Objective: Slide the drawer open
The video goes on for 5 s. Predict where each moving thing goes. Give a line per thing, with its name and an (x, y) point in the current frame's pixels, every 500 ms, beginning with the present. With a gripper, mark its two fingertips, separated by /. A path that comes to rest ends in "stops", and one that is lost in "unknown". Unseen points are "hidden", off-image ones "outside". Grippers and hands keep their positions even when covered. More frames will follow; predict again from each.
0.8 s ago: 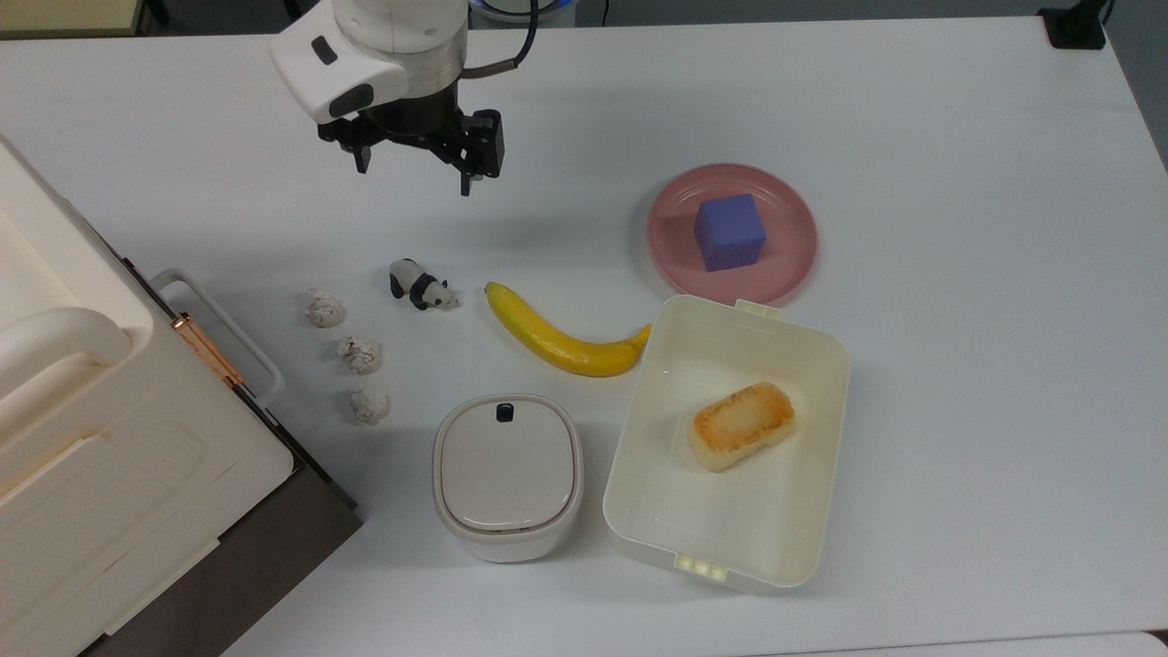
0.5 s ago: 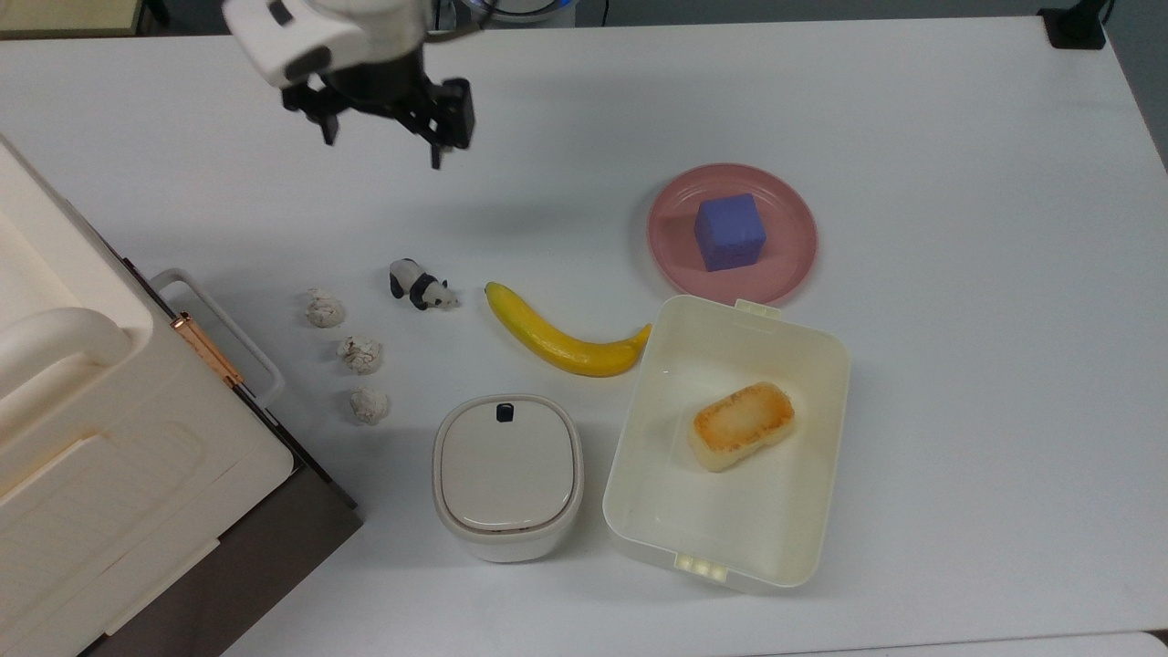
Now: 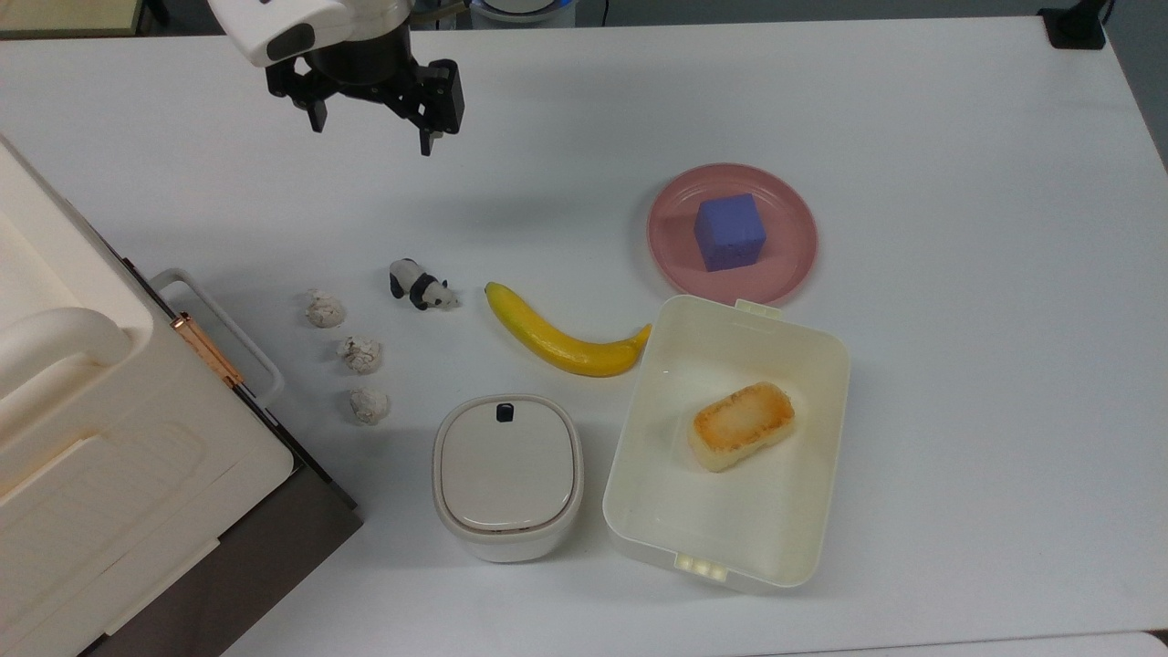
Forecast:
gripper: (325, 126)/(422, 147) (308, 125)/(404, 147) (310, 97)/(406, 119) (324, 99)/(419, 119) (343, 116)/(436, 134) (343, 166)/(436, 183) (295, 178)/(393, 176) (213, 245)/(316, 237) (193, 270)/(292, 257) (194, 309)/(286, 295) (214, 317)/(278, 306)

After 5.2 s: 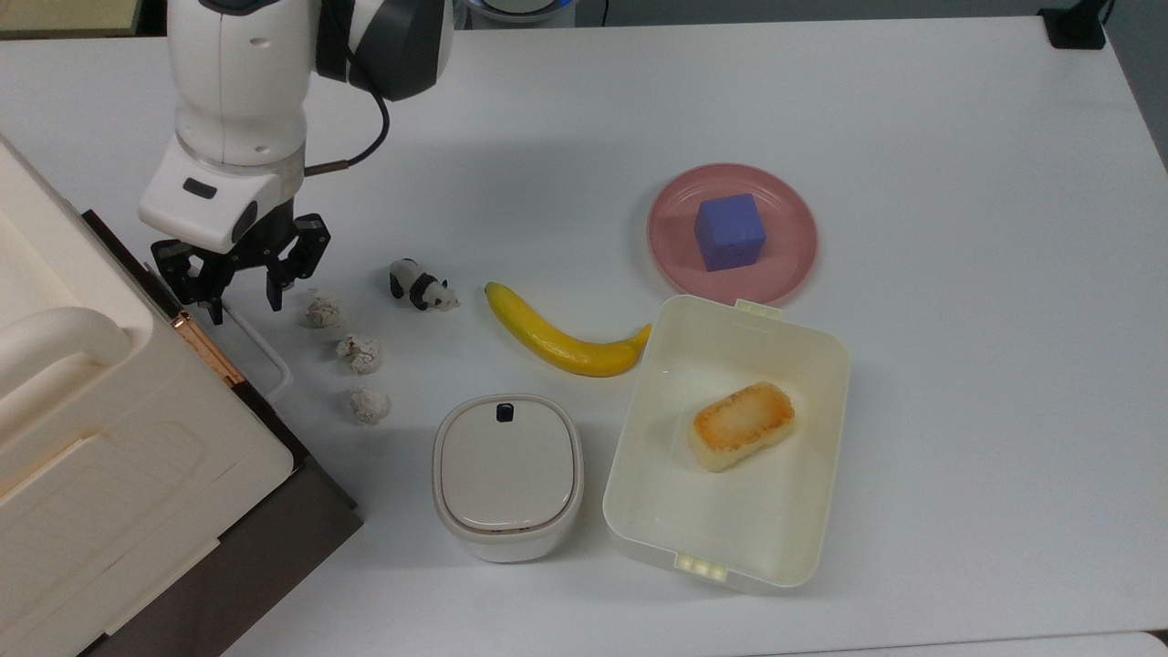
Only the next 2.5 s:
wooden drawer with white handle: (131, 407) (150, 391) (192, 362) (221, 341) stops
gripper: (220, 319)/(273, 307) (238, 306)/(283, 290) (279, 262)/(320, 244) (329, 206)/(368, 185) (363, 152)/(451, 133) (406, 133)/(500, 142)

